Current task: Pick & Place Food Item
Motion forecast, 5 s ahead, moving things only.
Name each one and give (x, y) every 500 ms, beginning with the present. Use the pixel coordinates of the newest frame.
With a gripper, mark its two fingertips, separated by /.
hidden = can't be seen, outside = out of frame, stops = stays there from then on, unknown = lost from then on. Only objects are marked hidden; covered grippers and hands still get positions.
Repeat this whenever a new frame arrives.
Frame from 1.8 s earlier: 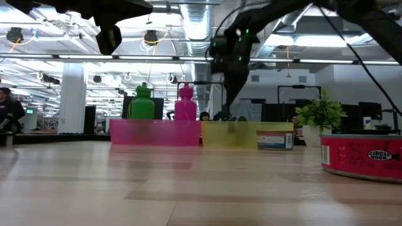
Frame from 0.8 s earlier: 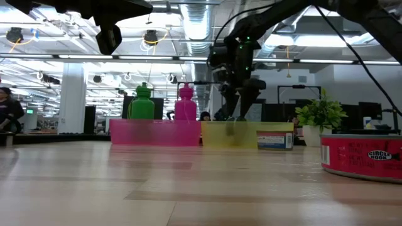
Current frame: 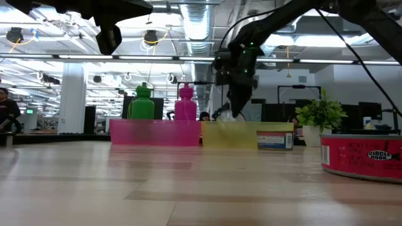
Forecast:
silver tin can: (230, 122) (224, 115) (222, 120) (215, 109) (212, 101) (231, 118) (231, 131) stops
blue and white labelled can: (275, 141) (275, 141) (275, 141) (275, 141) (275, 141) (275, 141) (275, 141) (275, 141) (275, 141) (269, 141) (262, 141)
pink water bottle: (185, 115) (185, 115) (185, 115) (182, 114) (172, 118) (157, 130) stops
robot's left gripper: (149, 10)/(149, 10) (149, 10)/(149, 10) (149, 10)/(149, 10) (149, 10)/(149, 10) (149, 3)/(149, 3) (150, 0)/(150, 0) stops
robot's right gripper: (235, 117)/(233, 118) (227, 108)/(233, 112) (224, 116)/(230, 118) (222, 102)/(227, 105) (227, 90)/(233, 96) (233, 111)/(240, 116) (231, 115)/(243, 124) (241, 105)/(253, 114) (283, 91)/(298, 94) (278, 123)/(297, 122) (266, 135)/(281, 141)

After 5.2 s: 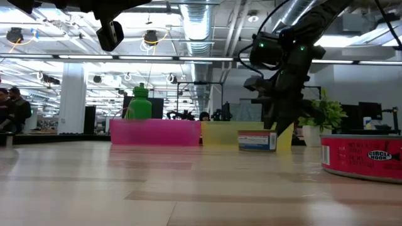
blue and white labelled can: (257, 141) (251, 136) (248, 116) (255, 109) (259, 108) (258, 115) (258, 122) (260, 127) (263, 132) (264, 136) (264, 136)
robot's right gripper: (267, 136)/(276, 139) (269, 135)/(269, 135) (259, 104)/(259, 104) (260, 93)/(260, 93) (275, 101)/(275, 101) (278, 103)/(278, 103) (270, 118)/(270, 118) (268, 127)/(268, 127) (269, 132)/(269, 132) (265, 126)/(272, 131) (264, 68)/(276, 81)

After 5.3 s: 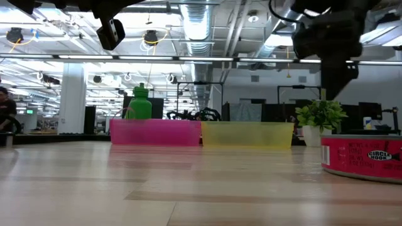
red tuna can: (368, 158) (368, 158) (361, 156) (333, 140) (291, 43) hidden hidden (241, 92) (251, 132) (252, 137) (254, 141)
robot's right gripper: (322, 89)/(327, 100) (363, 132)/(356, 143) (358, 144)/(356, 148) (341, 137)/(342, 137) (301, 60)/(301, 60) outside (254, 13)/(254, 13) (257, 92)/(257, 92) (263, 122)/(263, 122) (268, 129)/(268, 129) (257, 115)/(267, 119)

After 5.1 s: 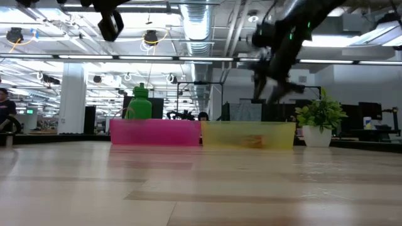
pink water bottle: (157, 131) (157, 131) (157, 131) (157, 131) (157, 131) (157, 131) (157, 131) (157, 131) (156, 129) (156, 127) (154, 120)
robot's left gripper: outside (140, 42)/(141, 41) (128, 93)/(134, 93) (125, 107)/(132, 109) (130, 97)/(130, 97) (132, 90)/(134, 90) (121, 106)/(130, 108) (129, 114)/(130, 114) (131, 98)/(131, 98) (139, 80)/(139, 80) (146, 64)/(146, 64)
robot's right gripper: (253, 105)/(265, 110) (269, 15)/(275, 27) outside/(292, 13) (285, 2)/(288, 14) (277, 8)/(281, 20) (263, 36)/(268, 47) (263, 32)/(269, 45) (263, 32)/(269, 44) (255, 21)/(259, 34) (231, 48)/(238, 60) (214, 37)/(219, 49)

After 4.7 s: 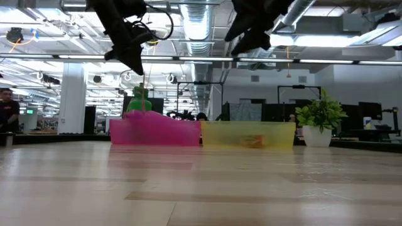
pink water bottle: (155, 126) (153, 116) (169, 110) (175, 109) (167, 109) (159, 109) (158, 110) (166, 112) stops
robot's left gripper: (141, 75)/(141, 75) (150, 57)/(150, 57) (168, 57)/(168, 57) (171, 61)/(171, 61) (170, 60)/(170, 60) (161, 52)/(161, 52) (163, 63)/(163, 63) (177, 68)/(177, 68) (178, 69)/(179, 69) (181, 63)/(185, 63) outside
robot's right gripper: (225, 43)/(231, 55) (208, 40)/(213, 50) (212, 39)/(217, 48) (215, 44)/(220, 52) (214, 49)/(218, 55) (214, 49)/(218, 56) (214, 51)/(218, 58) (216, 54)/(220, 60) (218, 56)/(222, 62) (220, 58)/(224, 64) (239, 0)/(241, 10)

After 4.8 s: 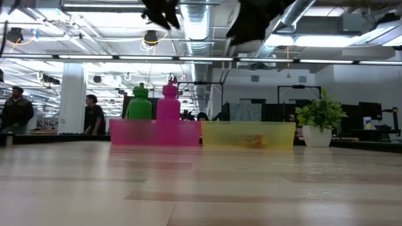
robot's left gripper: (171, 32)/(180, 31) outside outside (112, 31)/(112, 31) (109, 52)/(109, 52) (112, 65)/(112, 65) stops
robot's right gripper: (225, 39)/(229, 47) outside (300, 14)/(300, 15) (304, 32)/(304, 32) (311, 47)/(311, 47) (305, 58)/(305, 58) (305, 67)/(305, 67) stops

